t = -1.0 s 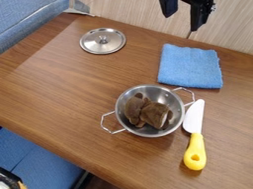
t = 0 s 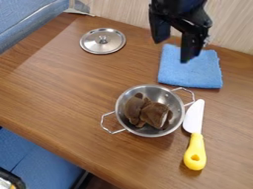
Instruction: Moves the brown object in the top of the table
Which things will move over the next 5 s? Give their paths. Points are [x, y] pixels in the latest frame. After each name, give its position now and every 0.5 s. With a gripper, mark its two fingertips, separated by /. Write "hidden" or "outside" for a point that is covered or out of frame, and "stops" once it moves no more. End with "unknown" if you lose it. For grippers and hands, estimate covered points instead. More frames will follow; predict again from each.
brown teddy bear: [148, 112] [148, 112] [147, 112] [148, 112] [148, 114] [149, 107] [150, 99] [150, 57] [149, 31] [147, 32] [145, 36]
black robot gripper: [161, 41]/[186, 61] [145, 74]/[171, 98] [132, 101]/[157, 125] [125, 102]/[152, 128] [124, 114]/[150, 131] [128, 107]/[148, 123] [132, 101]/[146, 115] [132, 61]/[147, 71] [133, 37]/[146, 45] [132, 37]/[145, 44] [129, 38]/[144, 46]

